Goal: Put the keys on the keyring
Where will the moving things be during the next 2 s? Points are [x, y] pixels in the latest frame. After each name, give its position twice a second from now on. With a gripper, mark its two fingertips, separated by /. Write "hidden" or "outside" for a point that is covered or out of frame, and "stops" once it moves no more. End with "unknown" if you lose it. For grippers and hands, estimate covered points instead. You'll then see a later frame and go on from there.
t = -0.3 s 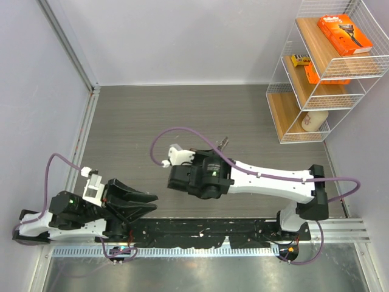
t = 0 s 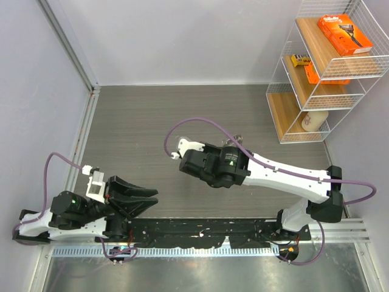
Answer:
large metal keyring with keys and green tag: [224, 152] [218, 161] [220, 169] [218, 171] [217, 171]
robot's left gripper: [157, 192]/[158, 199] [157, 188]/[158, 194] [156, 186]/[158, 192] [156, 185]/[158, 192] [156, 176]/[161, 191]
robot's right gripper: [222, 148]/[223, 148] [218, 155]/[218, 155] [206, 163]/[206, 163] [195, 164]/[201, 154] [199, 155]/[215, 137]

